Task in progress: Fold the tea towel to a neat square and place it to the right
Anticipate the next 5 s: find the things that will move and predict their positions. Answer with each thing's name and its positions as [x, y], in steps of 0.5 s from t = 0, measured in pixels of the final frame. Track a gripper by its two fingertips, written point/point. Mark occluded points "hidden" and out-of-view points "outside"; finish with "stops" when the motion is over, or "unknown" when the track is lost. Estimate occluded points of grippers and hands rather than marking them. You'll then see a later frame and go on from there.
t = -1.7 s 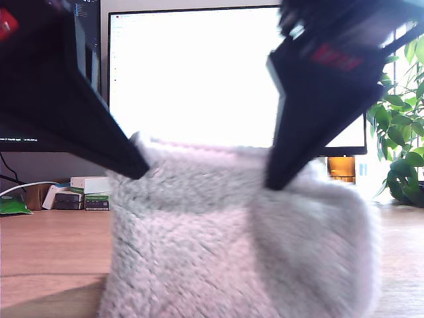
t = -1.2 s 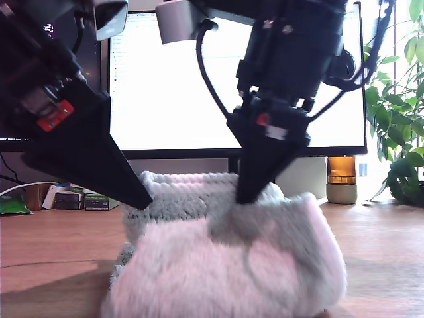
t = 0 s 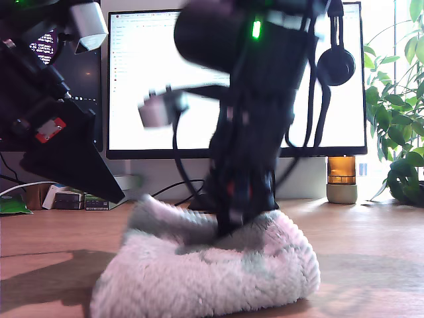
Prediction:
left gripper: [119, 200]/[123, 196] [136, 224]/[139, 220] [153, 248]/[155, 243] [165, 262]/[167, 257] [170, 259]/[172, 255] [173, 258]/[175, 254] [169, 221]/[172, 217] [149, 137]/[152, 133] [127, 107]/[130, 102] [137, 160]/[140, 156] [176, 204]/[179, 200]
right gripper: [221, 239]/[226, 237] [221, 241]/[226, 239] [221, 243]/[227, 241] [223, 244]/[229, 242] [228, 189]/[234, 186] [236, 157]/[241, 156] [244, 84]/[249, 85] [252, 58]/[257, 59] [262, 58]/[267, 59] [244, 148]/[249, 148] [224, 201]/[229, 200]

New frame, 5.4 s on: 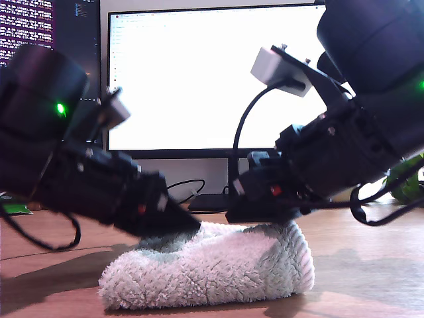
pink and grey fluffy tea towel: [209, 261] [209, 269] [209, 266] [209, 266] [209, 266] [209, 266] [209, 266] [209, 266] [209, 266] [234, 261] [300, 250]
left gripper: [196, 228]/[199, 224] [189, 242]/[193, 238] [187, 187]/[191, 184] [166, 143]/[170, 139] [115, 174]/[119, 170] [107, 162]/[113, 157] [100, 150]/[106, 144] [94, 133]/[99, 128] [79, 103]/[84, 97] [74, 99]/[80, 95] [74, 102]/[79, 98]
right gripper: [227, 219]/[232, 217] [240, 250]/[244, 248] [234, 229]/[239, 228] [246, 184]/[252, 182] [262, 178]/[268, 179] [261, 152]/[268, 154] [250, 137]/[257, 140] [201, 172]/[207, 174] [177, 235]/[182, 235] [199, 250]/[206, 249] [264, 241]/[273, 240]

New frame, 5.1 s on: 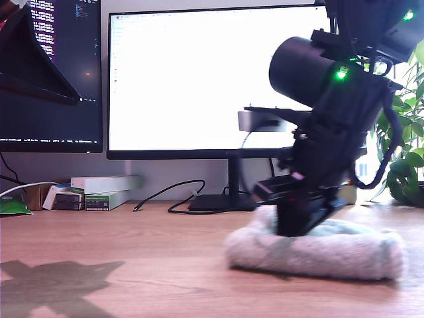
pink and grey fluffy tea towel: [315, 248] [384, 240] hidden hidden hidden hidden hidden hidden hidden hidden hidden
left gripper: [74, 103]/[79, 98] [68, 104]/[73, 99] [65, 104]/[70, 100] [67, 105]/[72, 101] [70, 105]/[75, 100] [72, 104]/[77, 99] [70, 97]/[75, 92] [46, 72]/[52, 67] outside outside outside
right gripper: [279, 238]/[288, 237] [365, 232]/[374, 231] outside outside outside outside outside outside outside outside outside

